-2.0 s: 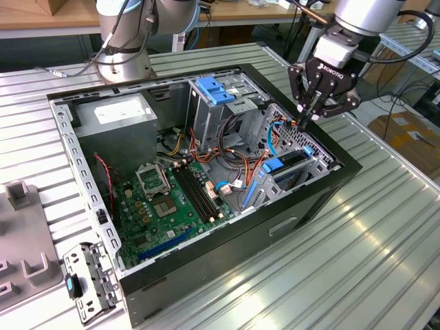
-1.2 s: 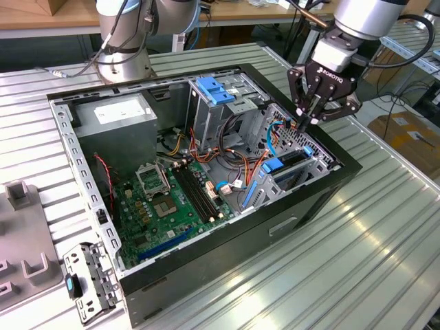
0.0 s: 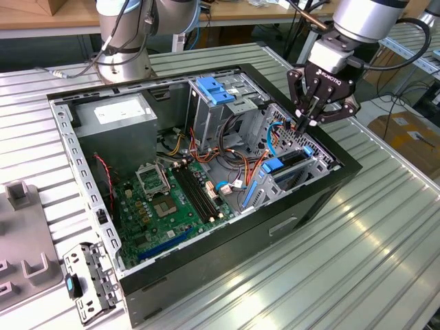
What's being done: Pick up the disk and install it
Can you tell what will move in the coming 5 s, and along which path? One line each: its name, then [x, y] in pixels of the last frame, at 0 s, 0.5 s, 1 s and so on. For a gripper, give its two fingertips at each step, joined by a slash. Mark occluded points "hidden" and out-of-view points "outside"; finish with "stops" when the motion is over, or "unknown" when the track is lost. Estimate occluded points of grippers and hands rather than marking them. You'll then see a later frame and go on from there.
multicolored SATA power cable: [290, 126] [289, 127] [288, 128] [287, 130] [286, 131] [285, 133] [284, 134] [284, 135] stops
gripper: [301, 128]/[304, 130] [300, 129]/[303, 131] [299, 129]/[302, 131] [299, 131]/[301, 133] [298, 133]/[301, 135] [297, 135]/[299, 137] [295, 137]/[298, 139] [299, 141]/[302, 144] [297, 143]/[300, 145] stops

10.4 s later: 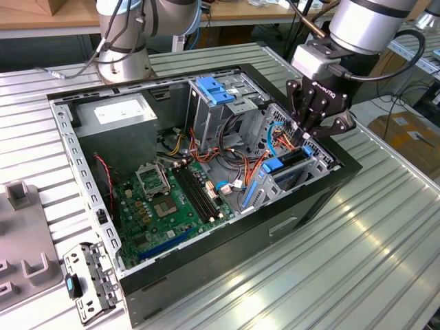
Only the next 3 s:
gripper: [299, 142]/[299, 142] [302, 139]/[302, 140] [300, 135]/[300, 135] [295, 128]/[295, 128] [291, 123]/[291, 123] [290, 115]/[291, 115] [285, 114]/[286, 115]

